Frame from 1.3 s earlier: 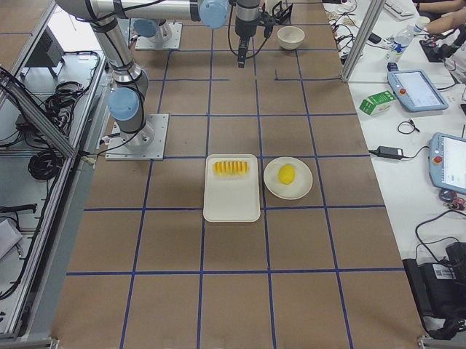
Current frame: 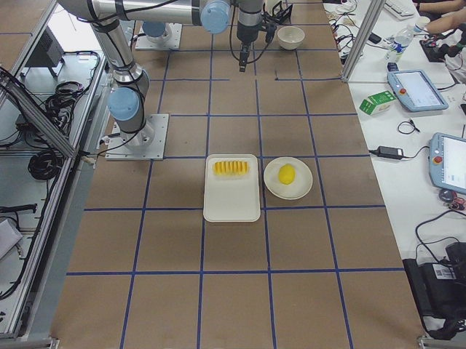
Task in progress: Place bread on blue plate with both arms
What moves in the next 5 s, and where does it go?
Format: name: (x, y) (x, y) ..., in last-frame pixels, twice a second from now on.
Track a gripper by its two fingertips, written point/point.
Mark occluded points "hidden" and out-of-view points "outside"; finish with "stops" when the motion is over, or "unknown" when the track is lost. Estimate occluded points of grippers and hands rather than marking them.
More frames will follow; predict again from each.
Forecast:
ridged yellow bread: (231, 168) (231, 168) (231, 168) (231, 168) (231, 168) (231, 168) (231, 168) (235, 162) (243, 152) (251, 142) (261, 119)
blue plate: hidden hidden hidden (247, 1) (247, 1) (247, 1) (247, 1) (246, 1) (244, 0) (241, 0) (245, 10)
right gripper: (242, 72)/(242, 69) (244, 102)/(244, 99) (245, 133)/(245, 129) (244, 155)/(244, 150) (242, 169)/(242, 162) (240, 179)/(240, 170) (239, 177)/(239, 169) (243, 169)/(243, 162) (251, 157)/(251, 151) (260, 145)/(260, 140) (269, 122)/(269, 116)

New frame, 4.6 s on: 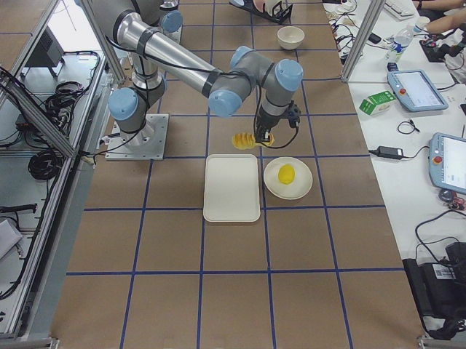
ridged yellow bread: (253, 140) (262, 114) (264, 90) (264, 75) (261, 70) (260, 70) (258, 70) (257, 71) (256, 73) stops
blue plate: (241, 0) (246, 12) (254, 44) (257, 66) (257, 73) stops
right gripper: (261, 143)/(261, 137) (271, 116)/(271, 111) (271, 93)/(271, 87) (269, 78)/(269, 73) (267, 72)/(267, 67) (265, 72)/(265, 67) (263, 71)/(263, 67) (262, 71)/(262, 67) (262, 70)/(262, 66) (263, 68)/(263, 64) (263, 65)/(263, 61)
left gripper: outside (243, 11)/(243, 8) (249, 38)/(249, 35) (252, 57)/(252, 54) (251, 63)/(251, 61) outside outside outside outside outside outside

